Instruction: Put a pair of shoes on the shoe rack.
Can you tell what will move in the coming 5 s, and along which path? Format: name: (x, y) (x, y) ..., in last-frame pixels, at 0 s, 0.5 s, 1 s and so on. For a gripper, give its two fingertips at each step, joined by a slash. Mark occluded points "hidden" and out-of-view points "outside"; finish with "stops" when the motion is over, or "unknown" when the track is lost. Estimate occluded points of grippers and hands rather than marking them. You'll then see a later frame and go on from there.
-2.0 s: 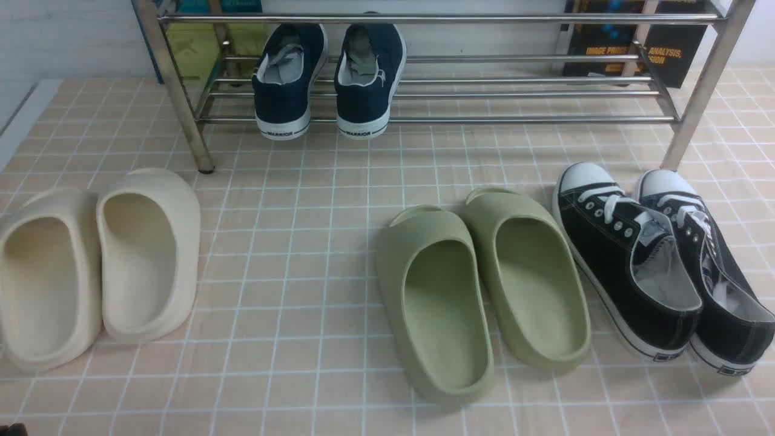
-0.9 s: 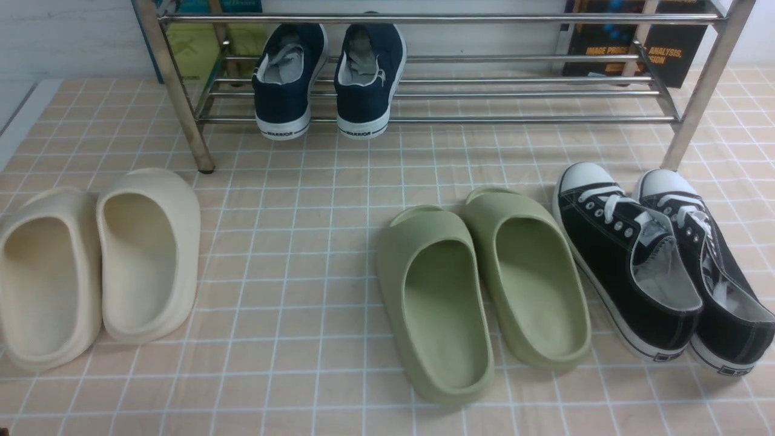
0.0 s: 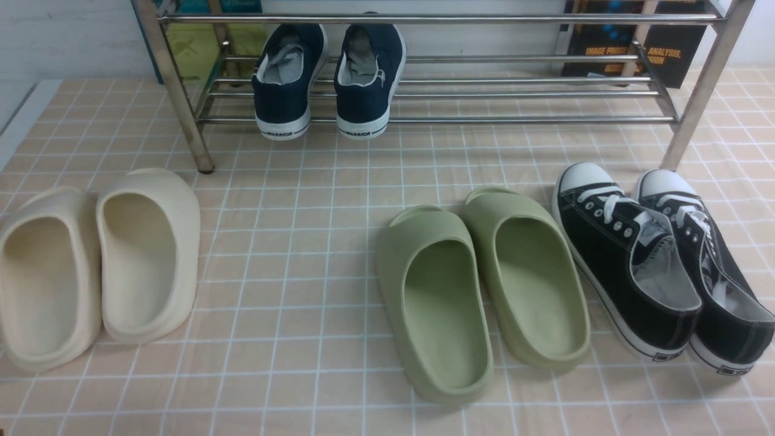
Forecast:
black canvas sneaker: (627, 260) (627, 260) (627, 260) (627, 260) (627, 260) (627, 260) (627, 260) (627, 260) (631, 214) (608, 155) (565, 108)
robot's right gripper: outside outside outside outside outside outside outside (632, 296)/(676, 272) (633, 305)/(635, 304) (606, 172)/(607, 171) (555, 140)/(556, 139)

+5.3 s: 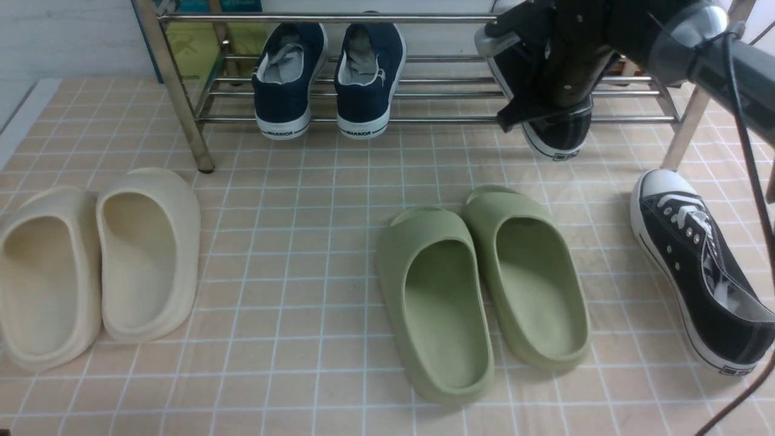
black canvas sneaker: (702, 272) (702, 272) (702, 272) (702, 272) (702, 272) (702, 272) (702, 272) (702, 272) (701, 274) (684, 153) (638, 115)
robot's right gripper: (538, 124)/(540, 124) (529, 100)/(548, 88) (570, 84)/(599, 66) (594, 125)/(594, 125) (543, 116)/(543, 116) (587, 90)/(587, 90) (717, 238)/(719, 237) (688, 305)/(734, 294) (692, 328)/(694, 327) (680, 210)/(682, 209) (634, 156)/(636, 156)

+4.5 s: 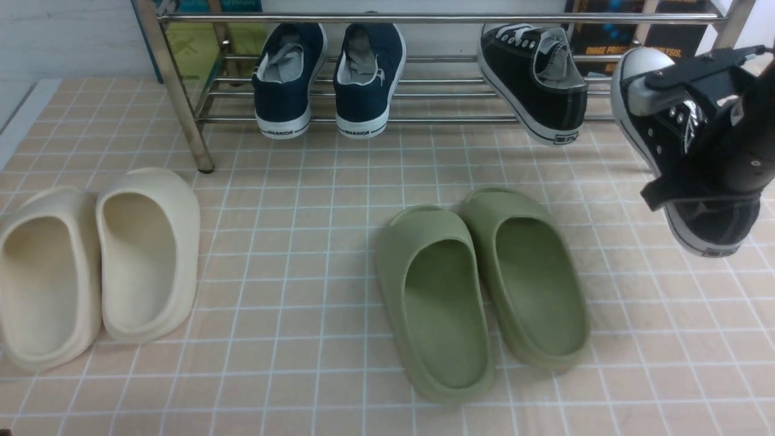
black canvas sneaker: (533, 79) (533, 79) (521, 77) (515, 77) stops
black canvas sneaker: (684, 153) (638, 115) (592, 95) (583, 83) (589, 77) stops
robot's right gripper: (680, 210)/(682, 209) (634, 156)/(636, 156) (588, 135)/(589, 134) (574, 122)/(576, 121) (576, 119)/(577, 118) (573, 97)/(599, 85) (612, 91)/(634, 81) (722, 92)/(722, 92) outside outside outside

